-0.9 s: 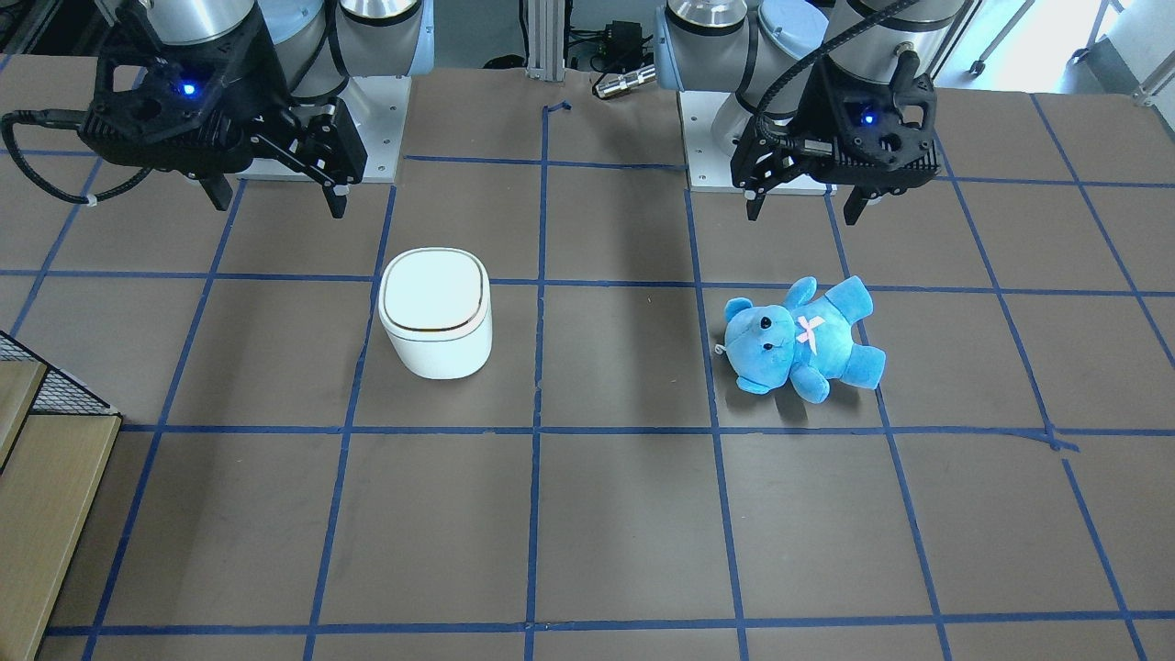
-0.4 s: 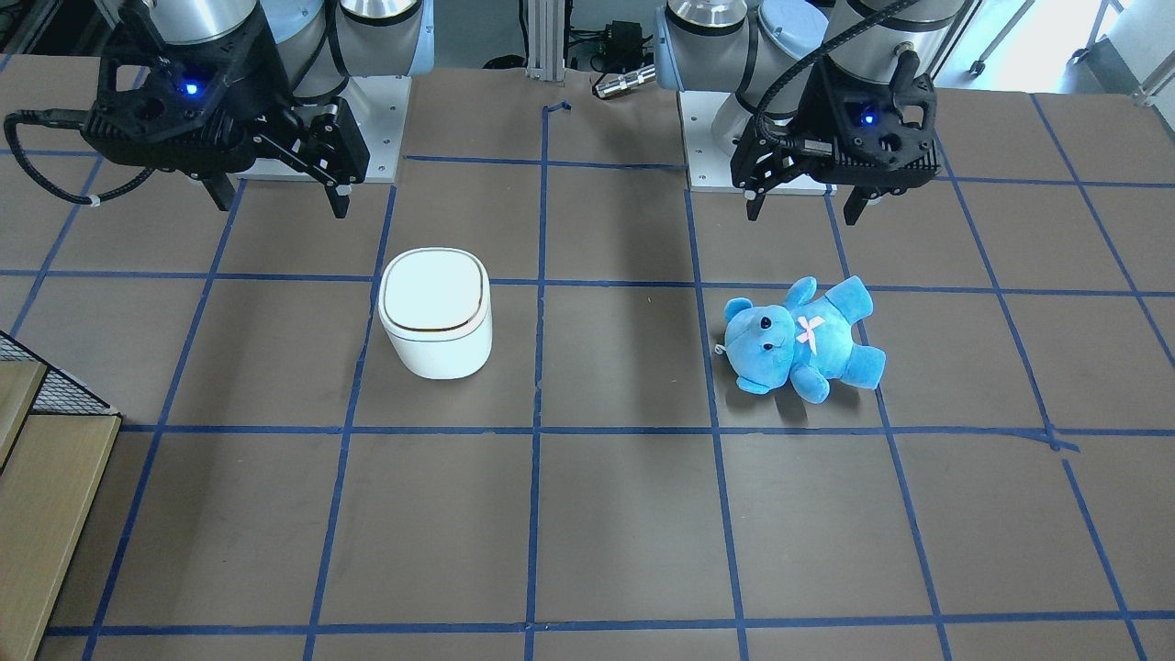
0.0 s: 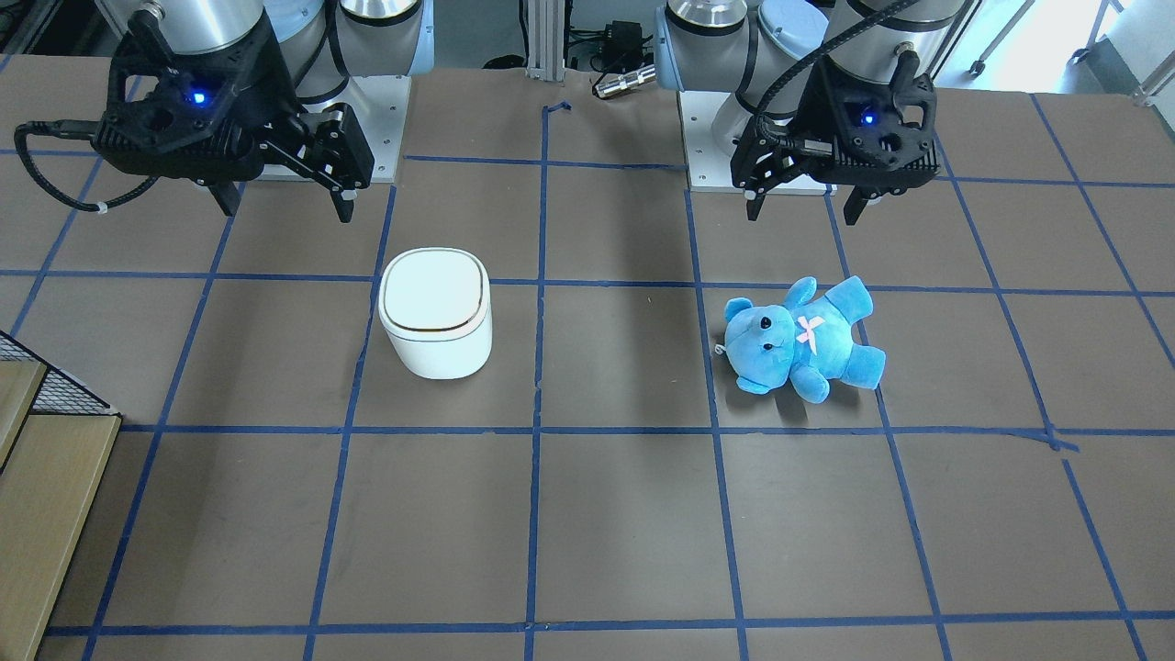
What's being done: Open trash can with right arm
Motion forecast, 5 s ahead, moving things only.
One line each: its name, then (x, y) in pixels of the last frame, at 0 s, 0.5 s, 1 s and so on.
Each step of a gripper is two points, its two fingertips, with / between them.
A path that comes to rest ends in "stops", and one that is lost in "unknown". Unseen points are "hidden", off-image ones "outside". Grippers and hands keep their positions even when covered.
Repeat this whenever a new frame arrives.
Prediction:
white trash can lid: (433, 288) (433, 288) (433, 288) (433, 288) (433, 288) (433, 288) (433, 288) (439, 282) (445, 273) stops
robot's right gripper: (343, 215)/(238, 207) (332, 222)/(258, 216) (323, 219)/(321, 219) (380, 269)/(380, 269) (399, 276)/(399, 276) (401, 279)/(401, 279) (402, 282)/(402, 282) (407, 258)/(360, 257) (390, 210)/(291, 205) (391, 206)/(289, 201) (397, 214)/(297, 210)

